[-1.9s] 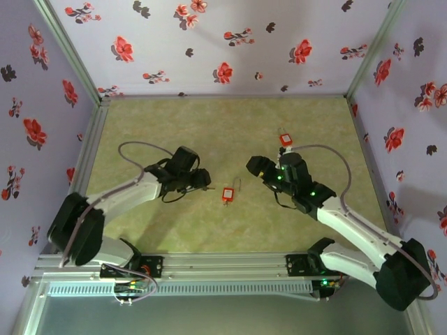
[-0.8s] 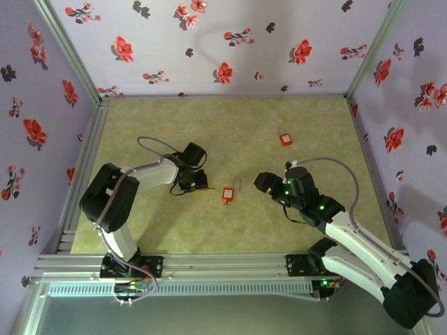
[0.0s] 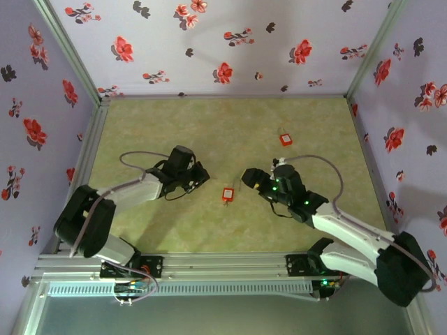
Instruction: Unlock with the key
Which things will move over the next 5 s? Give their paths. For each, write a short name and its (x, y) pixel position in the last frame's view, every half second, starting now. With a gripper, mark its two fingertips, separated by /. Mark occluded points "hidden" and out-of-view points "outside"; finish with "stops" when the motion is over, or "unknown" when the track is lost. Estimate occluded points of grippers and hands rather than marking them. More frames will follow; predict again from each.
small metal key: (207, 179) (216, 168) (222, 168) (226, 170) (230, 170) (235, 167) (241, 163) (246, 163) stops
robot's left gripper: (208, 177)/(208, 177) (215, 168)/(215, 168) (224, 169)/(224, 169) (228, 173)/(228, 172) (226, 175)/(229, 173) (227, 169)/(234, 161) (243, 161)/(246, 155) (247, 161)/(249, 158) (248, 165)/(249, 163) (246, 163)/(246, 162) (246, 162)/(246, 161)
robot's right gripper: (244, 175)/(255, 184) (230, 165)/(238, 177) (229, 157)/(232, 169) (232, 159)/(232, 162) (233, 160)/(233, 160) (244, 152)/(244, 153) stops

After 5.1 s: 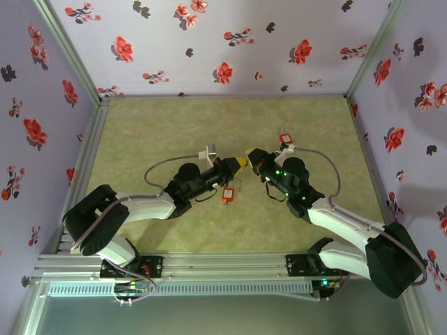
small metal key: (245, 163) (240, 161) (231, 159) (230, 162) (229, 163) (229, 165) (231, 165) (235, 150) (238, 147) (240, 147) (241, 150)
red padlock: (285, 137) (285, 137) (285, 137) (285, 137) (286, 138) (287, 141) (288, 147) (260, 129) (251, 129) (248, 134) (247, 138)
robot's left gripper: (246, 162)/(246, 162) (239, 162)/(239, 161) (228, 157)/(228, 157) (228, 162)/(228, 162) (228, 162)/(228, 162) (227, 164)/(227, 164) (230, 165)/(231, 165) (234, 148)/(235, 148) (237, 150)/(237, 150) stops
robot's right gripper: (247, 151)/(247, 151) (258, 149)/(266, 162) (284, 143)/(303, 146) (278, 144)/(294, 142) (278, 142)/(291, 140) (285, 143)/(292, 142) (283, 149)/(290, 151) (251, 127)/(255, 133) (248, 133)/(251, 139) (244, 137)/(247, 144) (244, 141)/(247, 147)

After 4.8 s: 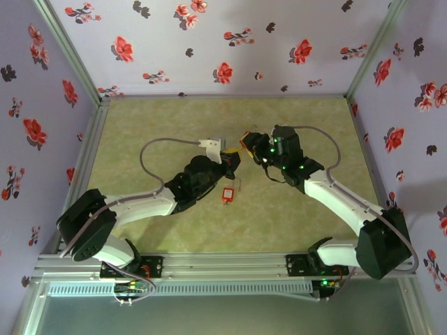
small metal key: (241, 149) (242, 151) (243, 147) (246, 145) (249, 143) (253, 143) (256, 143) (258, 142) (258, 141) (258, 140) (248, 153)
red padlock: (247, 137) (247, 140) (250, 136) (254, 134) (257, 133) (261, 133) (265, 133) (268, 133) (269, 134) hidden (266, 140)
robot's left gripper: (239, 151)/(240, 151) (239, 151)/(240, 151) (241, 148)/(241, 148) (246, 147)/(247, 147) (249, 144)/(249, 144) (250, 145)/(250, 145) (255, 141)/(255, 141) (259, 144)/(259, 145) (258, 142)/(258, 142) (259, 140)/(259, 141) (246, 153)/(247, 153)
robot's right gripper: (243, 140)/(247, 146) (243, 142)/(247, 148) (245, 139)/(248, 146) (248, 138)/(251, 144) (251, 136)/(253, 143) (252, 136)/(253, 143) (258, 137)/(260, 143) (261, 137)/(262, 143) (260, 138)/(262, 145) (259, 142)/(259, 142) (253, 156)/(260, 167)

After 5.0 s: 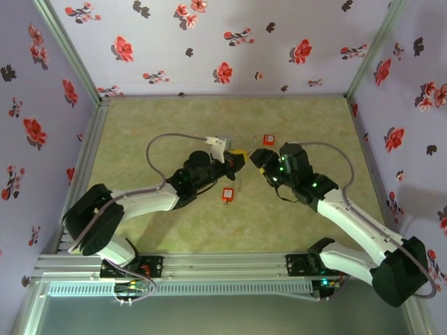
small metal key: (248, 153) (224, 157) (222, 161) (222, 164) (222, 166) (222, 167) (220, 169) (218, 171) (214, 172) stops
red padlock: (266, 140) hidden hidden (266, 140) (267, 140) (267, 141) (269, 148) (268, 160) stops
robot's left gripper: (246, 153)/(246, 153) (222, 156)/(222, 156) (219, 163)/(219, 163) (219, 163)/(219, 163) (219, 165)/(219, 165) (220, 167)/(220, 167) (220, 166)/(220, 166) (218, 170)/(218, 170) (213, 170)/(213, 170) stops
robot's right gripper: (253, 156)/(261, 168) (260, 149)/(277, 143) (263, 150)/(276, 139) (264, 145)/(276, 133) (264, 144)/(275, 133) (264, 143)/(272, 137) (265, 149)/(275, 145) (260, 163)/(274, 164) (256, 165)/(273, 163) (260, 168)/(275, 163) (261, 167)/(272, 163)

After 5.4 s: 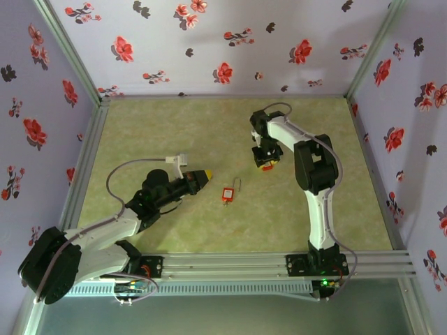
small metal key: (212, 174) (228, 162) (229, 159) (231, 156) (232, 154) (233, 156) (232, 155) (232, 155) (232, 156) (232, 157) (229, 154)
red padlock: (266, 164) (259, 153) (253, 151) (247, 148) (242, 146) (242, 146) (242, 147) (241, 147) (240, 148) (239, 149) (237, 146)
robot's left gripper: (211, 172)/(211, 172) (225, 163)/(225, 163) (232, 155)/(233, 156) (233, 154)/(234, 154) (232, 153)/(232, 153) (231, 157)/(231, 157) stops
robot's right gripper: (263, 166)/(270, 164) (254, 153)/(262, 155) (244, 141)/(248, 147) (238, 138)/(242, 145) (238, 143)/(242, 150) (239, 142)/(242, 148) (238, 143)/(242, 149) (238, 143)/(242, 150) (236, 145)/(240, 151) stops

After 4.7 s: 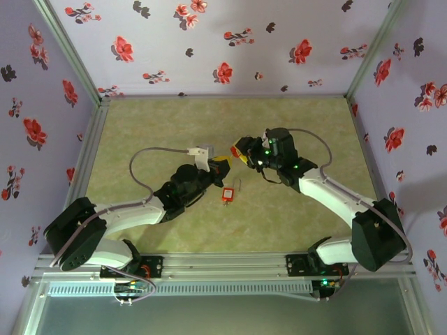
small metal key: (231, 157) (228, 152) (229, 146) (231, 141) (231, 140) (232, 139) (233, 142) (233, 144) (235, 147) (241, 147) (246, 149)
red padlock: (238, 149) (236, 144) (238, 137) (240, 132) (241, 135) (241, 137) (242, 140) (243, 142) (244, 144) (249, 144) (254, 147)
robot's left gripper: (230, 158)/(230, 158) (226, 152)/(227, 152) (225, 143)/(226, 143) (228, 137)/(228, 137) (231, 134)/(231, 135) (230, 134)/(230, 134) (230, 138)/(231, 138) (232, 142)/(232, 142) (234, 145)/(234, 145) (241, 147)/(241, 147) (248, 151)/(249, 151)
robot's right gripper: (235, 146)/(238, 153) (233, 140)/(235, 147) (234, 132)/(235, 139) (237, 128)/(238, 134) (240, 126)/(240, 133) (238, 133)/(239, 140) (238, 134)/(238, 142) (239, 137)/(239, 145) (241, 139)/(241, 147) (245, 140)/(246, 148) (250, 144)/(251, 152)

